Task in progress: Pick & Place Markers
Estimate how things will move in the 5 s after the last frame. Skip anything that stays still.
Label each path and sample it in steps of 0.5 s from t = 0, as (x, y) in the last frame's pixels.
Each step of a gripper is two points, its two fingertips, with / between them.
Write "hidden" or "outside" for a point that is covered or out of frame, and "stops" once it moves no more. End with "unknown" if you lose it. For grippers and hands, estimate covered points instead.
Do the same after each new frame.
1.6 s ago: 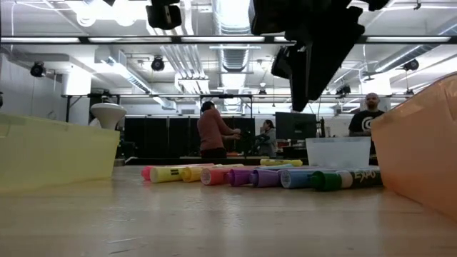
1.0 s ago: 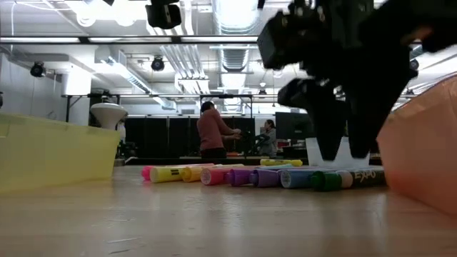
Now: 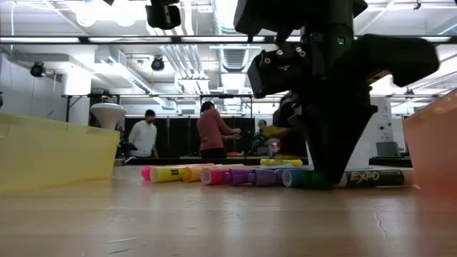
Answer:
green Expo marker: (358, 179) (372, 180) (386, 180) (386, 180) (371, 169) (356, 159) (337, 106) hidden hidden hidden hidden
blue highlighter: (323, 177) (330, 177) (337, 178) (335, 178) (328, 177) (321, 176) (313, 176) (329, 177) (336, 178) (331, 177) (326, 177)
orange plastic bin: (433, 143) (433, 143) (433, 143) (433, 143) (438, 144) (442, 144) stops
robot's right gripper: (330, 182)/(326, 182) (300, 102)/(300, 102) (336, 102)/(326, 110) (384, 153)/(359, 161) (391, 191)/(369, 191) (370, 188)/(363, 188) (330, 110)/(324, 112) outside outside outside/(438, 71) (309, 38)/(313, 42)

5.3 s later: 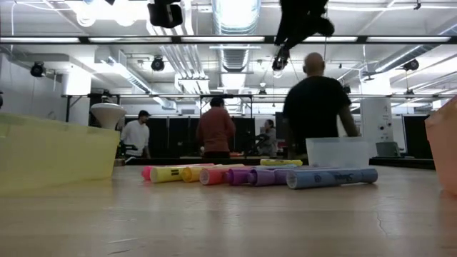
yellow highlighter: (281, 163) (281, 163) (281, 163) (282, 163) (282, 163) (280, 159) (276, 143) (269, 106) (247, 35) hidden hidden
orange plastic bin: (443, 144) (443, 144) (443, 144) (443, 144) (441, 144) (434, 143) stops
robot's right gripper: (277, 47)/(283, 52) (279, 102)/(286, 104) (279, 137)/(286, 139) (275, 154)/(281, 155) (281, 165)/(287, 166) (282, 165)/(284, 165) (278, 148)/(280, 148) (269, 111)/(271, 112) (247, 40)/(249, 43) outside outside

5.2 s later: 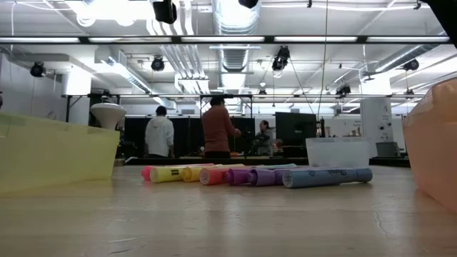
yellow highlighter: hidden hidden (120, 20) (57, 66) (38, 106) (43, 121) hidden hidden hidden hidden hidden
robot's left gripper: outside outside (136, 30)/(139, 24) (66, 73)/(71, 67) (42, 128)/(49, 122) (52, 134)/(67, 122) (74, 107)/(89, 87) (132, 28)/(137, 1) outside outside outside
robot's right gripper: outside outside outside outside/(222, 0) outside/(223, 9) (217, 17)/(228, 33) (232, 21)/(236, 37) (287, 58)/(278, 72) (328, 110)/(308, 119) (349, 158)/(325, 161) (348, 184)/(330, 183)

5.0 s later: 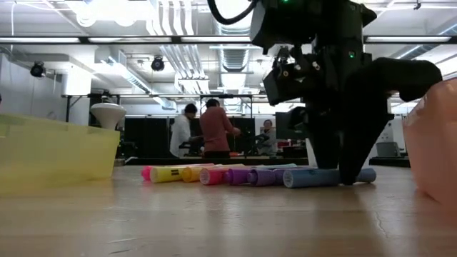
blue highlighter: (330, 177) (296, 151) (224, 23) hidden hidden hidden hidden (130, 37) hidden hidden hidden
robot's left gripper: outside outside outside outside outside outside outside (118, 48)/(120, 43) (26, 123)/(30, 119) (29, 131)/(41, 120) (71, 81)/(80, 61)
robot's right gripper: (348, 184)/(330, 183) (302, 158)/(299, 159) (227, 30)/(227, 35) outside outside outside outside outside/(216, 1) outside/(216, 4) (213, 4)/(220, 18) (240, 33)/(241, 44)

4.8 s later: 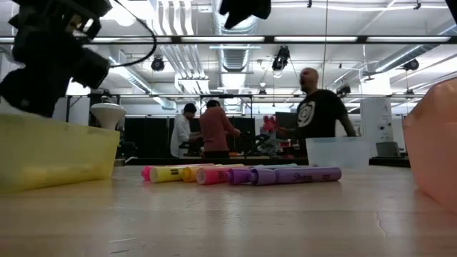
lavender highlighter: (296, 175) (296, 175) (296, 175) (284, 159) (270, 139) (255, 119) hidden hidden hidden (185, 2) (86, 59)
robot's left gripper: (43, 108)/(55, 92) (111, 40)/(118, 18) outside outside outside outside outside outside outside outside (90, 42)/(91, 38)
robot's right gripper: (223, 15)/(227, 28) (271, 75)/(268, 82) (334, 141)/(324, 143) (340, 177)/(330, 175) (340, 189)/(334, 188) (304, 146)/(301, 148) (217, 47)/(217, 52) outside outside outside/(196, 10) (206, 32)/(214, 49)

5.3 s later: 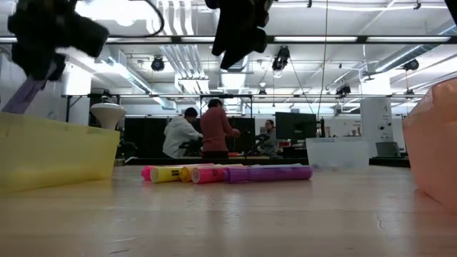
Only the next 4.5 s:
purple highlighter: (268, 174) (270, 174) (269, 174) (270, 174) (271, 174) (269, 165) (202, 63) (189, 9) (190, 1) (190, 1)
robot's left gripper: (36, 79)/(37, 74) (3, 130)/(6, 124) (57, 90)/(61, 76) outside outside outside outside outside outside outside
robot's right gripper: (216, 55)/(223, 68) (221, 65)/(227, 77) (236, 86)/(240, 95) (289, 136)/(278, 139) (305, 181)/(294, 178) (302, 177)/(300, 178) (228, 75)/(228, 79) (184, 3)/(186, 9) outside/(183, 1) outside

